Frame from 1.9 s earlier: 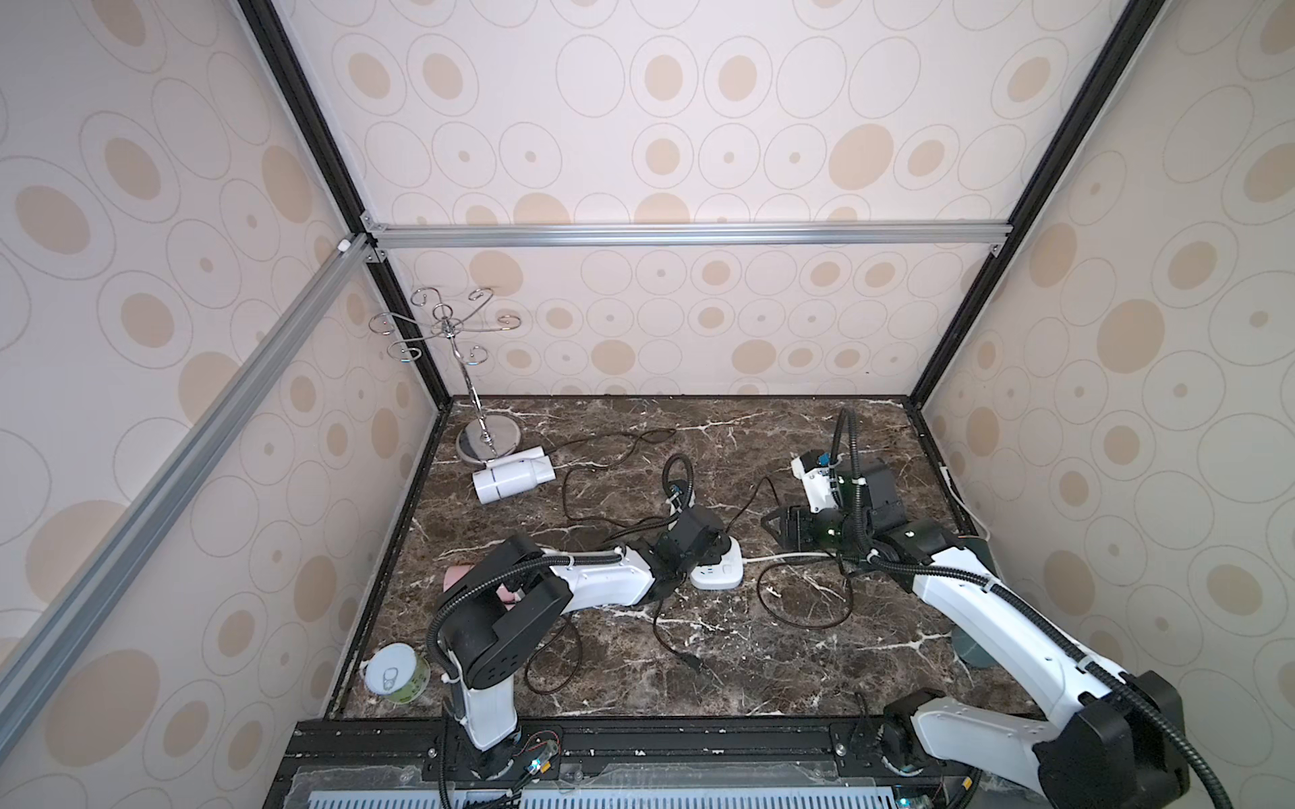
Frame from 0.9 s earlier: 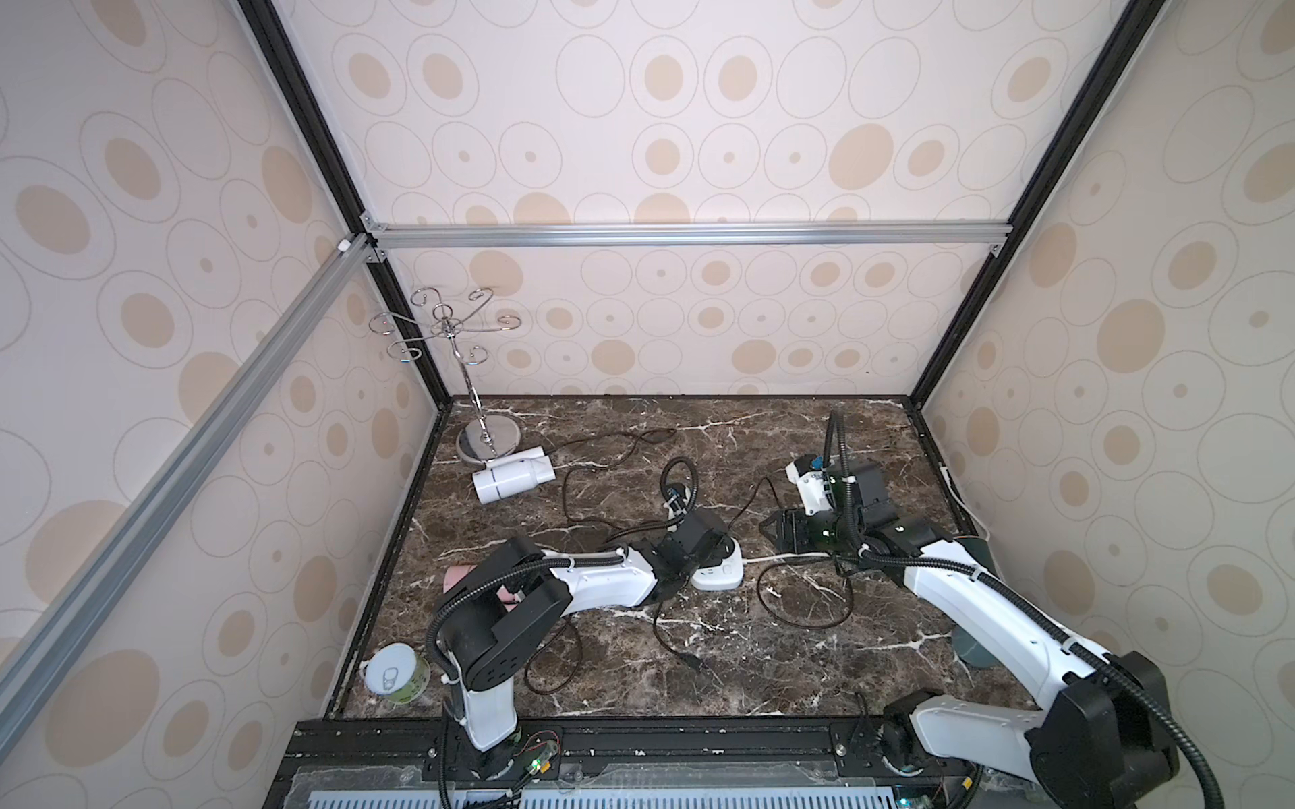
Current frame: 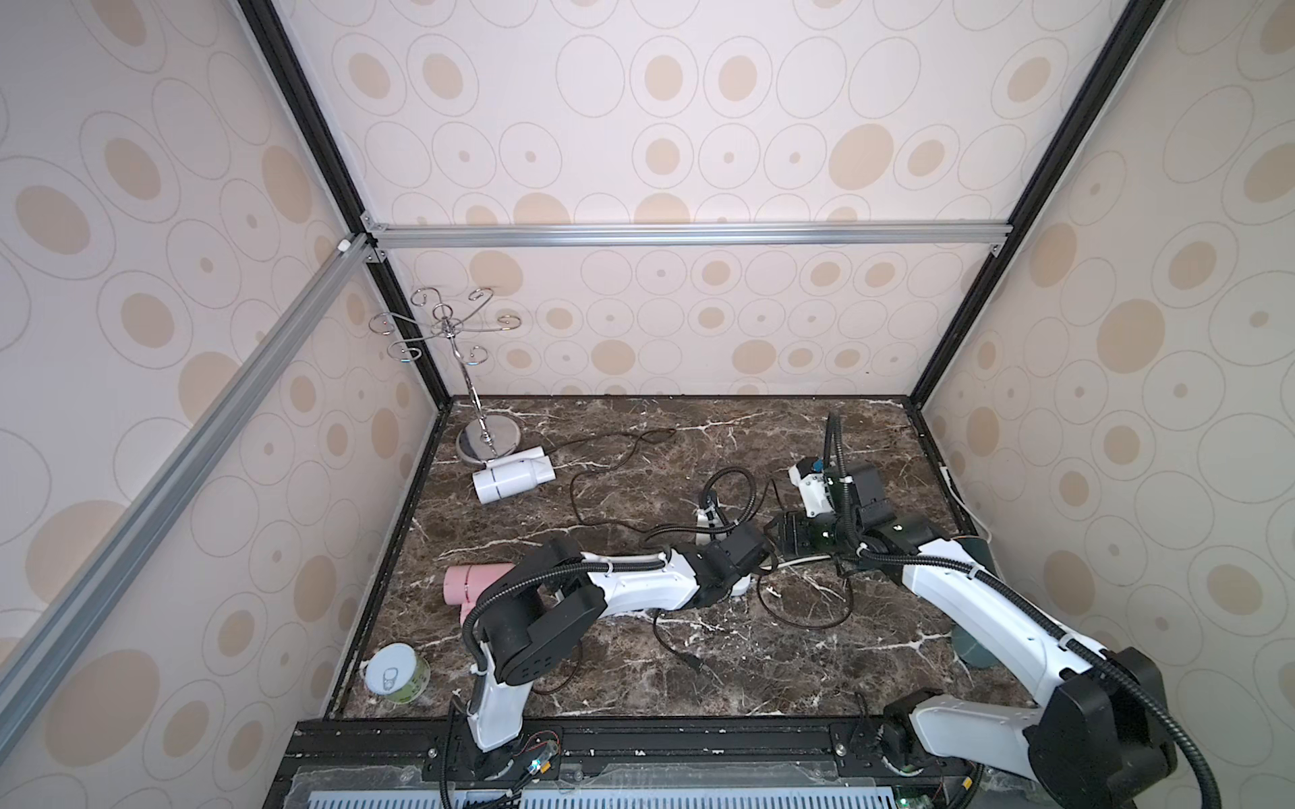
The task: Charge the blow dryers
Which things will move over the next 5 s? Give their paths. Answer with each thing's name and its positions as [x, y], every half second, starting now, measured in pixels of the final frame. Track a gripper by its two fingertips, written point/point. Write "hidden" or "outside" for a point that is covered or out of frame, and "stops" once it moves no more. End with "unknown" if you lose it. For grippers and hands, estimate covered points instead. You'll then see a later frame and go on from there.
white power strip: [724, 570] hidden hidden [706, 550] stops
robot's left gripper: [715, 546]/[719, 545] [715, 552]/[719, 552] [713, 551]/[717, 550] [695, 528]/[699, 527] [688, 533]/[707, 531] [683, 537]/[704, 535] [635, 541]/[654, 536] [607, 542]/[626, 534] stops
robot's right gripper: [766, 529]/[791, 526] [771, 529]/[797, 526] [770, 531]/[796, 528] [765, 530]/[790, 527] [761, 522]/[785, 519] [741, 535]/[761, 530] [706, 634]/[723, 615] [698, 679]/[710, 659] [696, 678]/[705, 662] [692, 673]/[697, 664] [691, 660]/[695, 655]

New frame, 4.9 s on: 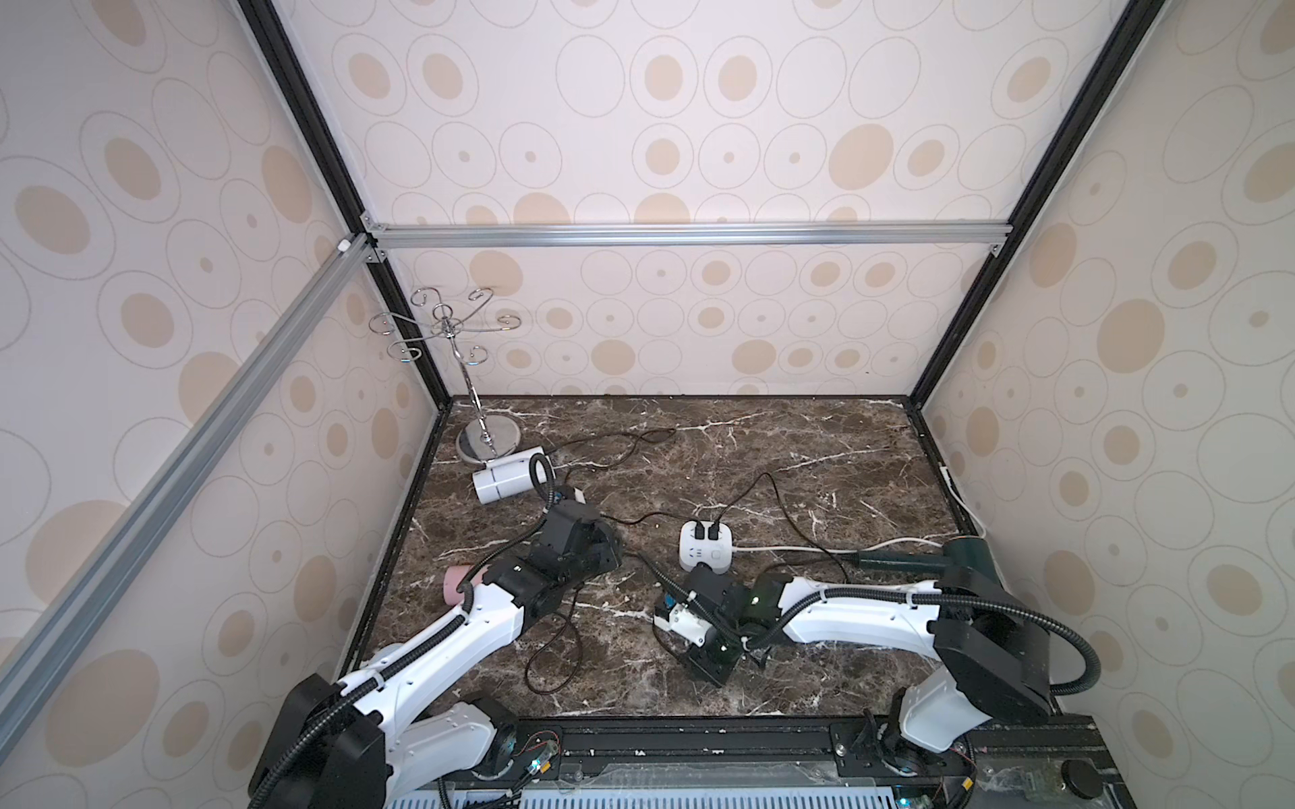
robot's left gripper: [603, 547]/[620, 539] [645, 547]/[658, 540] [663, 547]/[672, 540] [673, 542]/[676, 539] [673, 541]/[674, 540] [673, 542]/[674, 541] [671, 547]/[678, 540] [677, 552]/[679, 550] [680, 559]/[682, 558] stops
robot's right gripper: [692, 673]/[696, 667] [677, 592]/[679, 591] [670, 566]/[672, 565] [671, 563]/[672, 563] [669, 567]/[670, 568] [672, 565]/[673, 566] [671, 567]/[671, 568] [673, 576]/[673, 576] [677, 581]/[677, 582] stops

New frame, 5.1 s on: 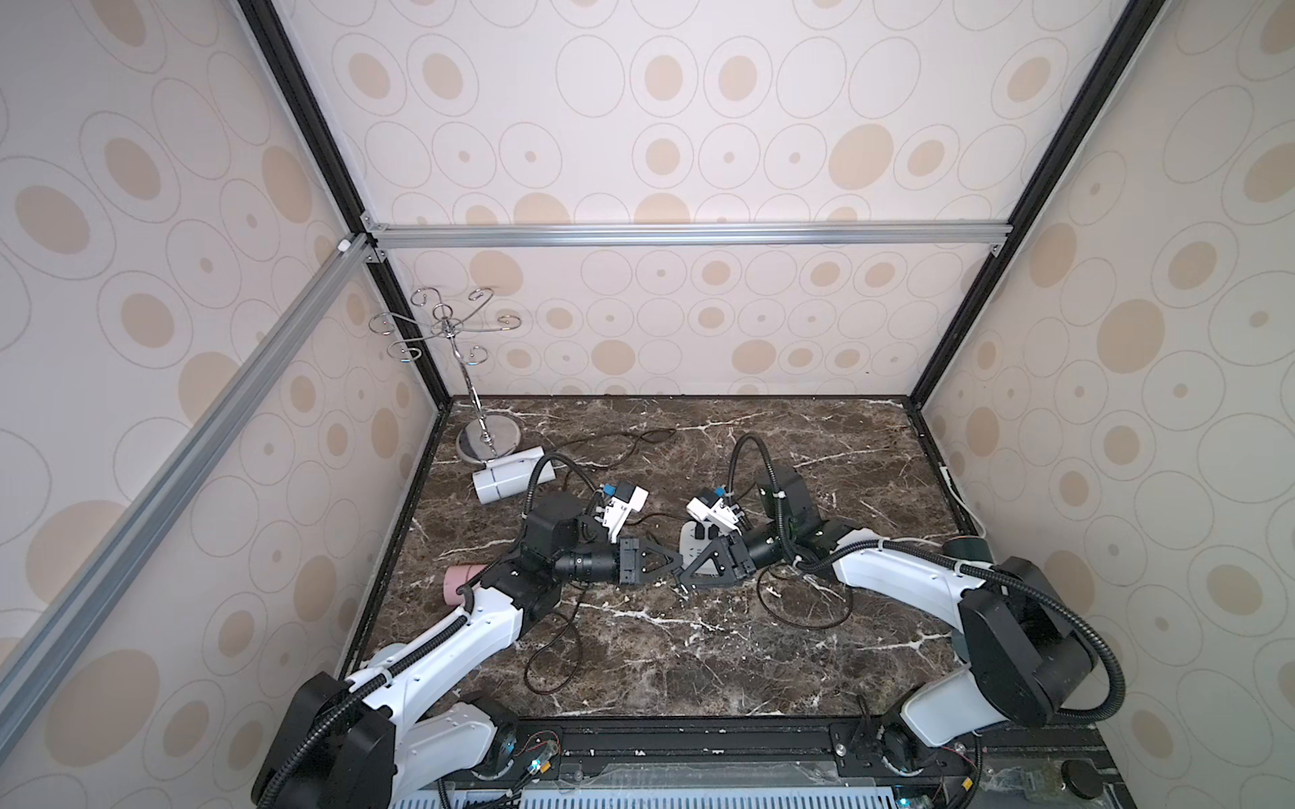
robot's left gripper: [679, 562]/[680, 562] [662, 530]/[663, 529] [676, 527]/[678, 527] [690, 532]/[692, 532] [699, 531]/[702, 530] [696, 533]/[698, 532] [698, 535]/[701, 535] [711, 540]/[713, 540] [707, 547]/[710, 547] stops
robot's right gripper: [683, 580]/[683, 582] [707, 546]/[712, 546] [728, 532]/[743, 530] [739, 531]/[756, 528] [745, 537]/[763, 534] [747, 539]/[765, 535] stops

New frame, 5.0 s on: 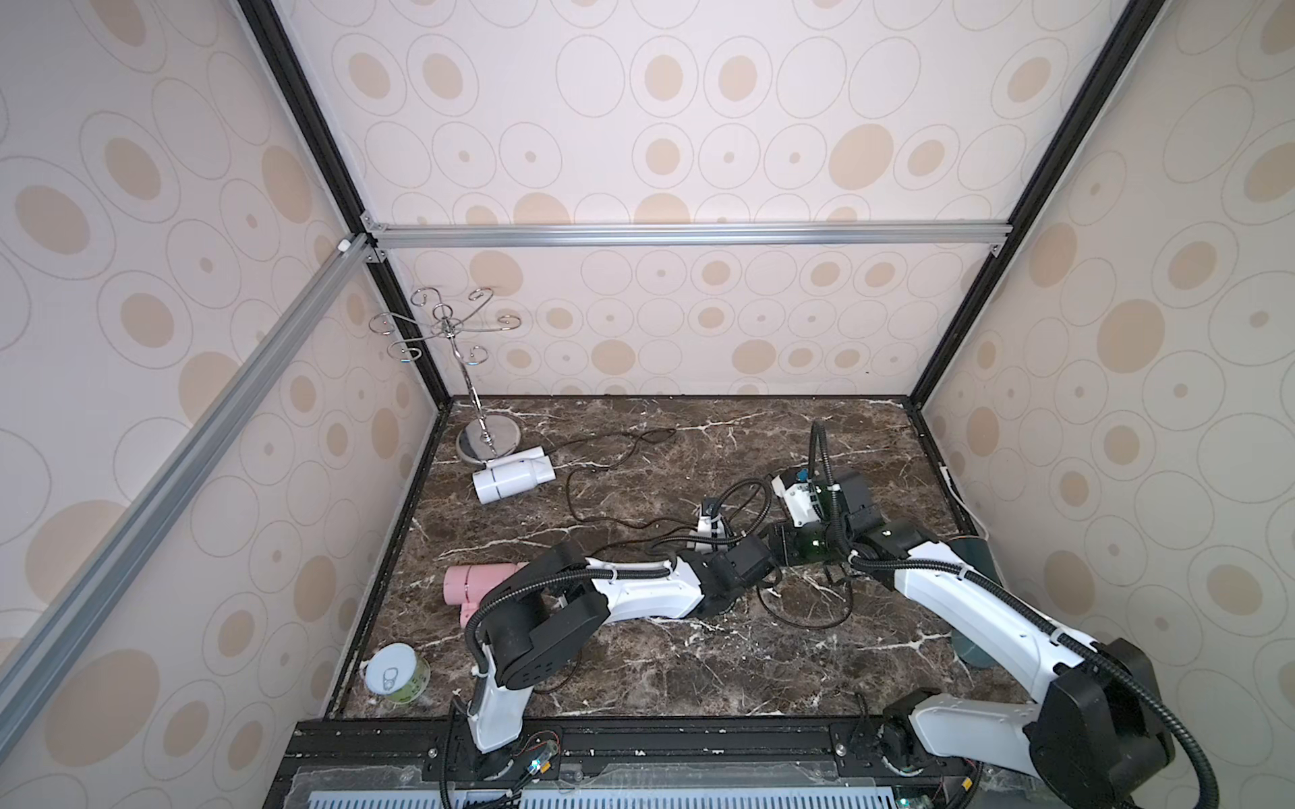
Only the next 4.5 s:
robot's left gripper: [705, 554]/[708, 553] [702, 549]/[705, 549] [690, 546]/[693, 545] [675, 558]/[696, 555] [655, 556]/[688, 553] [558, 482]/[606, 466] [480, 495]/[533, 482] [484, 525]/[536, 515] [487, 512]/[536, 504] [487, 510]/[536, 502]
robot's right gripper: [753, 542]/[772, 539] [757, 539]/[777, 536] [757, 539]/[778, 537] [754, 541]/[775, 538] [749, 534]/[770, 532] [747, 457]/[791, 450] [817, 446]/[872, 438] [822, 505]/[871, 503] stops

